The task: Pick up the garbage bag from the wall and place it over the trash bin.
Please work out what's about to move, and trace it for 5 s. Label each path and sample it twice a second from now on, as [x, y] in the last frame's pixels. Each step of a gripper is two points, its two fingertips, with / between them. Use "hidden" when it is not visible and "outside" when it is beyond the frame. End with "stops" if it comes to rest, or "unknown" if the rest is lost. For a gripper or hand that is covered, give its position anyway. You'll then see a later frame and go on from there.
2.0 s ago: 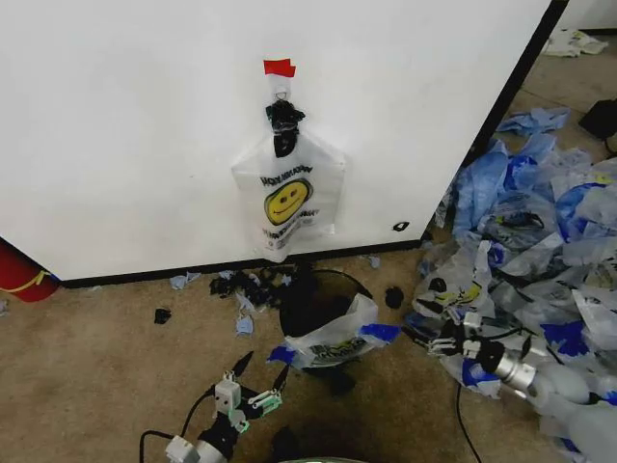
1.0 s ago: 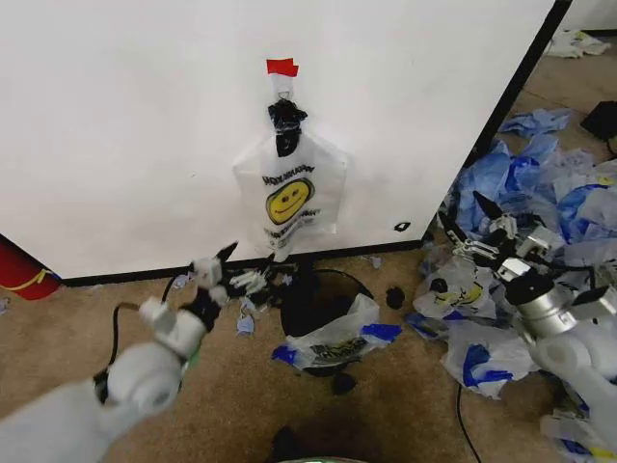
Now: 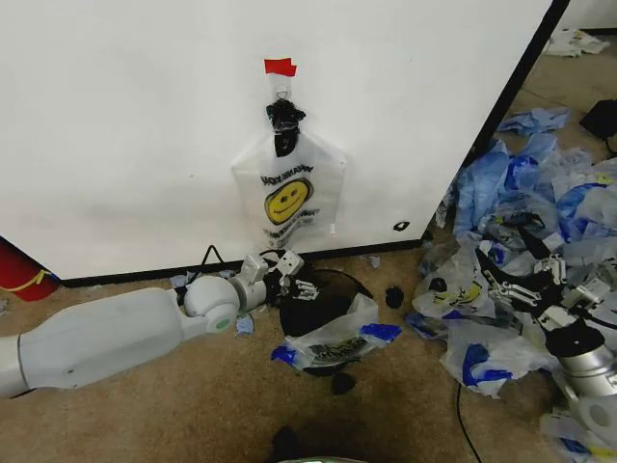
black mesh trash bin: [326, 322] [326, 322] [328, 324] [326, 316] [313, 318] [295, 324] [282, 326] [280, 326] [263, 323] [265, 331] [265, 335]
clear smiley plastic bag with blue handles: [335, 339] [335, 339] [338, 342] [340, 337] [334, 322] [320, 312] [307, 316] [306, 317] [288, 313] [290, 328] [290, 334]
robot's left gripper: [308, 260]/[329, 281] [301, 266]/[317, 283] [306, 283]/[309, 286] [302, 285]/[302, 285] [292, 302]/[293, 301] [255, 312]/[255, 311] [243, 321]/[244, 321] [244, 313]/[245, 313] [225, 322]/[226, 321] [222, 342]/[231, 336] [171, 283]/[202, 270]
robot's right gripper: [522, 228]/[486, 249] [516, 236]/[481, 258] [512, 242]/[477, 265] [509, 239]/[475, 262] [514, 223]/[482, 239] [505, 226]/[475, 238] [488, 250]/[459, 257] [479, 259]/[450, 270] [477, 260]/[448, 272] [473, 262]/[444, 276] [438, 271]/[418, 275]

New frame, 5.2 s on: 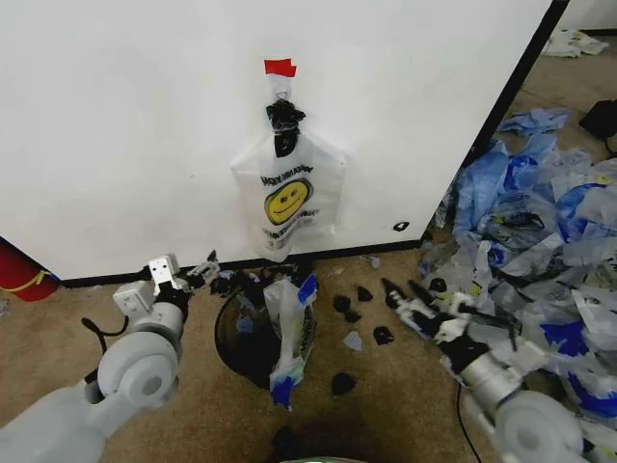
black mesh trash bin: [265, 335] [265, 335] [265, 335] [265, 335] [265, 335] [271, 337] [283, 340] [303, 329] [328, 312] [339, 318] [346, 322]
clear smiley plastic bag with blue handles: [290, 334] [290, 334] [290, 334] [290, 334] [290, 334] [297, 336] [308, 330] [327, 311] [351, 287] [364, 289] [375, 294]
robot's left gripper: [178, 262]/[215, 251] [161, 258]/[199, 252] [163, 272]/[201, 265] [168, 279]/[205, 272] [168, 283]/[205, 276] [168, 284]/[206, 277] [170, 282]/[207, 276] [182, 259]/[220, 254] [249, 236]/[281, 234] [326, 242]/[359, 244] [353, 247]/[388, 248]
robot's right gripper: [408, 281]/[386, 280] [347, 313]/[320, 315] [334, 316]/[301, 320] [337, 318]/[304, 323] [326, 322]/[296, 327] [319, 328]/[308, 329] [321, 328]/[321, 328] [342, 289]/[342, 289] [364, 266]/[364, 266] [379, 277]/[378, 277] [387, 275]/[387, 275]

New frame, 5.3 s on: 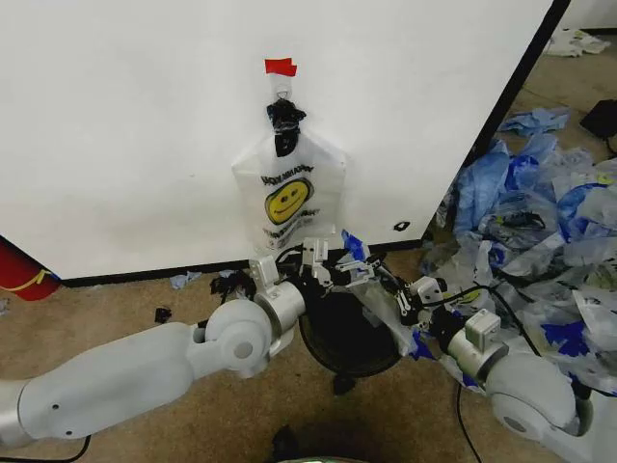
black mesh trash bin: [351, 324] [351, 324] [350, 323] [350, 316] [353, 302] [357, 292] [360, 286] [352, 295] [344, 302] [350, 288] [356, 275]
clear smiley plastic bag with blue handles: [381, 296] [381, 296] [379, 295] [374, 290] [370, 284] [366, 279] [362, 274] [353, 280] [347, 284] [352, 274] [358, 264]
robot's left gripper: [350, 250]/[384, 253] [360, 249]/[380, 250] [361, 246]/[363, 246] [335, 238]/[335, 238] [309, 245]/[309, 245] [293, 257]/[293, 257] [281, 263]/[281, 263] [267, 263]/[278, 260] [252, 263]/[278, 256] [251, 258]/[279, 250] [297, 264]/[329, 252]
robot's right gripper: [386, 275]/[386, 275] [385, 277]/[385, 277] [385, 276]/[385, 276] [386, 272]/[386, 272] [391, 261]/[391, 261] [400, 249]/[400, 249] [404, 248]/[404, 248] [397, 250]/[397, 250] [375, 272]/[375, 272] [373, 276]/[373, 276] [404, 245]/[404, 245]

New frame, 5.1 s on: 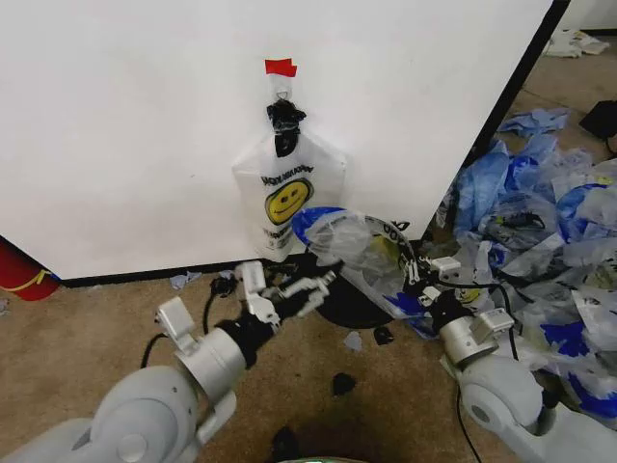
black mesh trash bin: [358, 272] [352, 274] [347, 276] [347, 277] [348, 277] [355, 269] [362, 261] [370, 252] [378, 243] stops
clear smiley plastic bag with blue handles: [360, 262] [354, 262] [349, 261] [348, 264] [349, 264] [355, 260] [360, 256] [367, 251] [375, 242] stops
robot's left gripper: [306, 273]/[338, 262] [327, 288]/[359, 279] [331, 282]/[364, 274] [334, 284]/[354, 279] [337, 284]/[339, 284] [334, 290]/[334, 290] [333, 294]/[334, 294] [333, 294]/[333, 294] [336, 295]/[336, 295] [338, 295]/[338, 295] [336, 301]/[348, 299]
robot's right gripper: [404, 240]/[404, 240] [391, 239]/[391, 239] [391, 242]/[391, 242] [392, 240]/[392, 240] [389, 244]/[389, 244] [394, 241]/[394, 241] [406, 233]/[406, 233] [417, 224]/[417, 224] [434, 213]/[433, 213] [432, 214]/[432, 214] [438, 214]/[437, 214]

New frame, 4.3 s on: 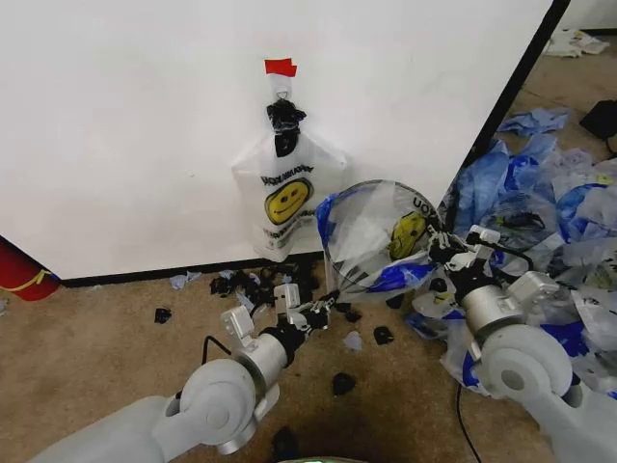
black mesh trash bin: [380, 240] [382, 240] [378, 240] [375, 240] [370, 240] stops
clear smiley plastic bag with blue handles: [377, 239] [380, 240] [376, 240] [373, 239] [369, 238] stops
robot's left gripper: [338, 294]/[338, 294] [340, 298]/[344, 297] [325, 299]/[346, 293] [338, 310]/[368, 293] [343, 307]/[370, 288] [341, 300]/[367, 281] [338, 296]/[363, 276] [340, 301]/[366, 281] [351, 295]/[365, 285] [354, 291]/[355, 290] [354, 291]/[356, 290]
robot's right gripper: [433, 214]/[433, 214] [435, 215]/[435, 215] [439, 215]/[439, 215] [431, 218]/[431, 218] [418, 220]/[418, 220] [414, 221]/[414, 221] [417, 217]/[416, 217] [417, 218]/[417, 218] [417, 217]/[417, 217] stops

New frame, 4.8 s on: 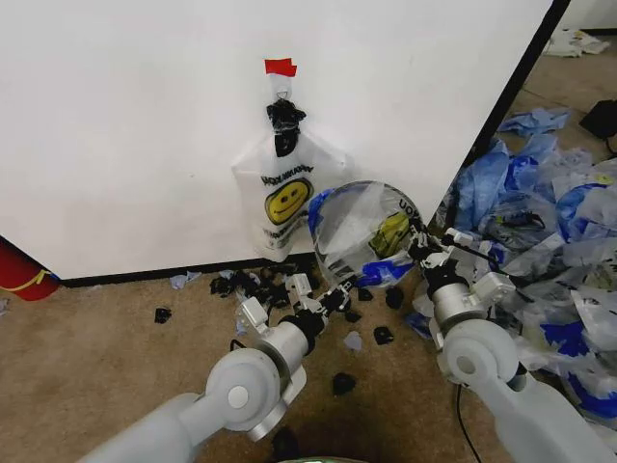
black mesh trash bin: [367, 238] [367, 236] [367, 236] [367, 236] [366, 236] [365, 234] [367, 230] [368, 223] [375, 223] [380, 228] [385, 233]
clear smiley plastic bag with blue handles: [365, 236] [365, 234] [365, 234] [365, 234] [364, 235] [364, 235] [367, 231] [372, 226] [379, 226] [383, 230] [389, 235]
robot's left gripper: [355, 291]/[356, 290] [355, 288]/[358, 286] [354, 290]/[371, 276] [353, 295]/[375, 278] [362, 289]/[369, 283] [365, 287]/[365, 287] [365, 290]/[366, 290] [361, 294]/[361, 294] [354, 293]/[354, 293] [340, 291]/[348, 286] [323, 305]/[348, 295]
robot's right gripper: [419, 213]/[419, 213] [417, 214]/[417, 214] [416, 215]/[416, 215] [416, 215]/[416, 215] [415, 215]/[415, 215] [412, 214]/[412, 214] [416, 211]/[416, 211] [424, 204]/[424, 204] [432, 205]/[431, 205] [432, 212]/[432, 212] [440, 217]/[440, 217]

